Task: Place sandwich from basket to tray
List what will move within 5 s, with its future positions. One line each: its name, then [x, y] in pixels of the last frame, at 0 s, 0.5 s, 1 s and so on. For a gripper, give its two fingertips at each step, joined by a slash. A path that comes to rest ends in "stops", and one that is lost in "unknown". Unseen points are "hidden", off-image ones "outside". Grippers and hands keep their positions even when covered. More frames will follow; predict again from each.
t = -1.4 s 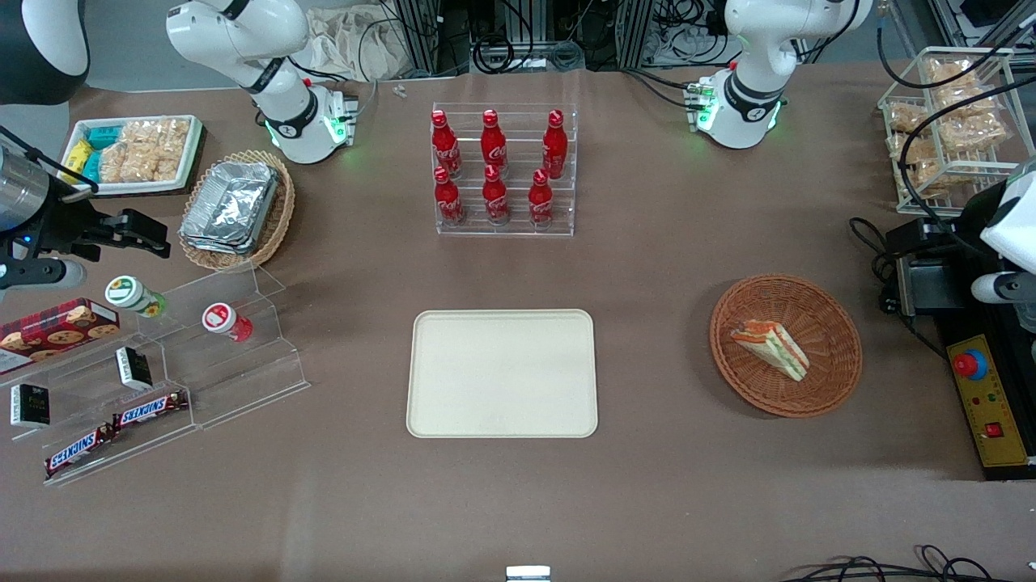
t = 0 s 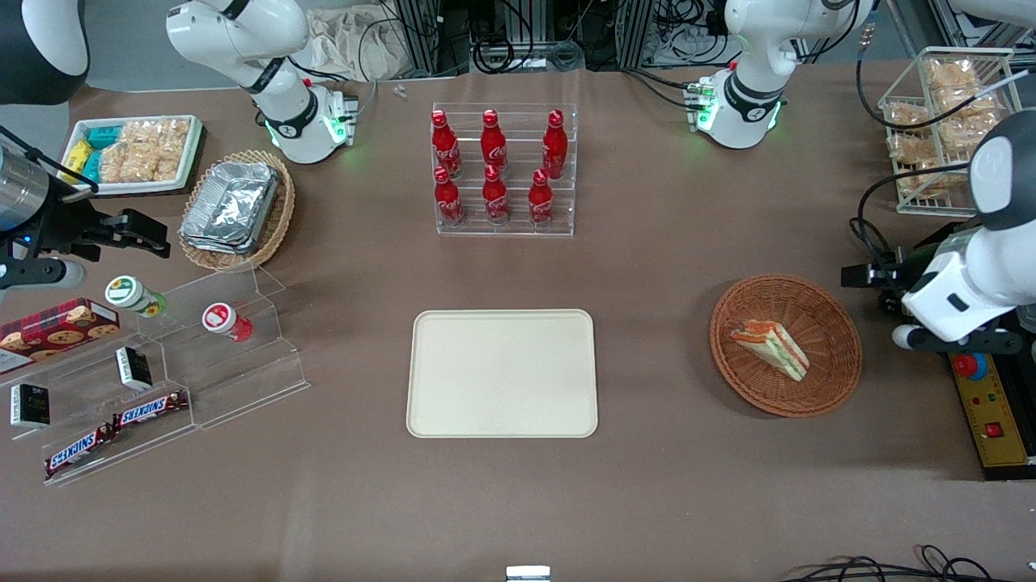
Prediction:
wrapped triangular sandwich: [772, 346] [772, 346] [772, 346] [772, 346] [772, 346] [776, 342] [783, 328] [724, 325] [642, 340] [604, 354] hidden
gripper: [844, 286]/[905, 287] [825, 330]/[876, 318] [809, 372]/[839, 339] [793, 375]/[816, 341] [776, 371]/[798, 338] [779, 362]/[790, 344] [798, 341]/[806, 328] [748, 336]/[756, 330] [622, 342]/[630, 341] [571, 354]/[579, 355] [562, 360]/[584, 362]

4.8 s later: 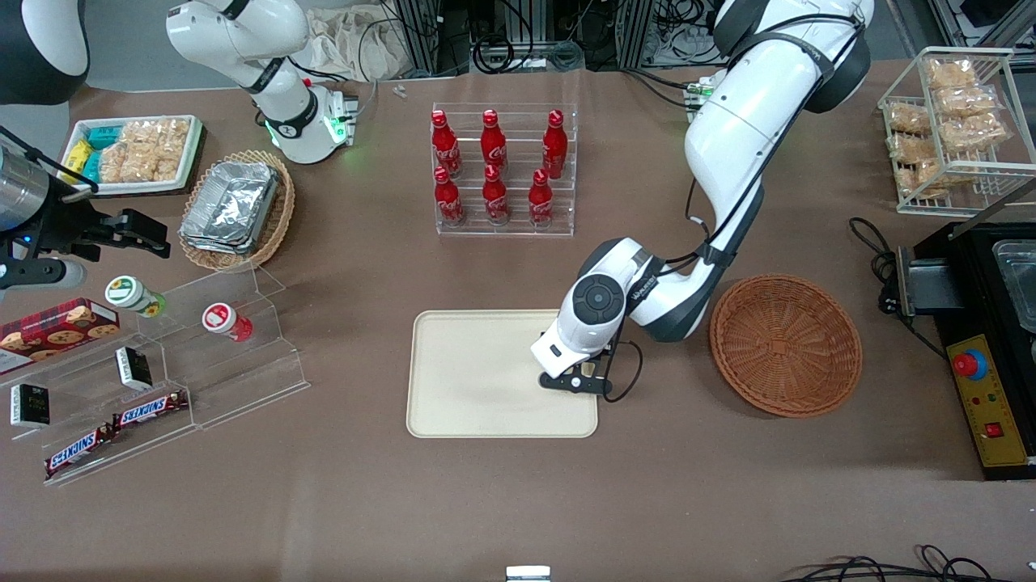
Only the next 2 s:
gripper: [566, 360]/[579, 361] [564, 354]/[608, 357] [629, 351]/[684, 350] [752, 331]/[814, 332] [838, 295]/[906, 289]

